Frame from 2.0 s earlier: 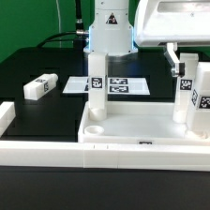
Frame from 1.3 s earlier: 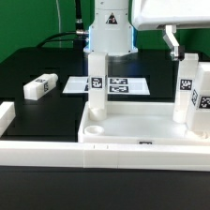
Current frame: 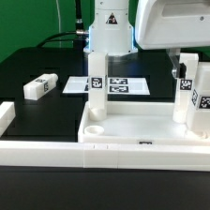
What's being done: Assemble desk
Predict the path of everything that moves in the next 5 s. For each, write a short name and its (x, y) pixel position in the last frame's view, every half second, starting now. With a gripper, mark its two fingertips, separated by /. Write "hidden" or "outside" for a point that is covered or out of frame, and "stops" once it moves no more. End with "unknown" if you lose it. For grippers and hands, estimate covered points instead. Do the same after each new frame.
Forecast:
white table leg: (201, 99) (200, 99) (200, 99) (198, 99) (199, 101) (198, 101) stops
gripper: (183, 76)/outside (195, 75)/outside (193, 75)/outside (191, 73)/(208, 77) (196, 73)/(207, 78) (189, 71)/outside (184, 73)/outside (178, 77)/outside (176, 78)/outside (190, 79)/outside (190, 78)/outside

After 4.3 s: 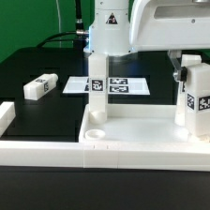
gripper: (184, 79)/outside (190, 79)/outside (190, 78)/outside (194, 79)/outside (195, 78)/(205, 83) (190, 76)/outside (185, 77)/outside (186, 78)/outside (185, 80)/outside (193, 80)/outside (196, 80)/outside

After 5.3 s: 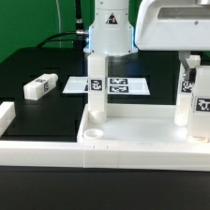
gripper: (195, 80)/outside (195, 80)/outside (198, 80)/outside (193, 78)/outside (187, 78)/outside (184, 80)/outside (184, 82)/outside (192, 82)/outside (195, 82)/outside (191, 82)/outside (194, 82)/outside

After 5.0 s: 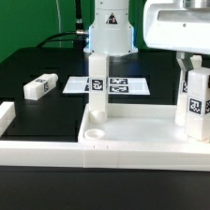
gripper: (194, 82)/outside (198, 81)/(208, 86) (192, 78)/outside (189, 79)/outside (185, 81)/outside (182, 83)/outside (192, 83)/outside (192, 83)/outside (192, 83)/outside (193, 83)/(208, 87) (194, 83)/(207, 87)

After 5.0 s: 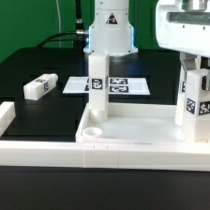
gripper: (194, 83)/(207, 87) (184, 81)/outside (181, 83)/outside (184, 86)/outside (184, 87)/outside (194, 86)/outside (192, 85)/outside (194, 85)/outside (197, 85)/outside (187, 83)/outside (183, 85)/outside

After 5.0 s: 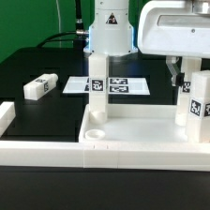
gripper: (183, 85)/outside (182, 88)/outside (181, 89)/outside (191, 89)/(208, 87) (188, 88)/(208, 88) (189, 87)/(208, 90) (196, 86)/outside (195, 85)/outside (185, 85)/outside (182, 87)/outside (180, 89)/outside

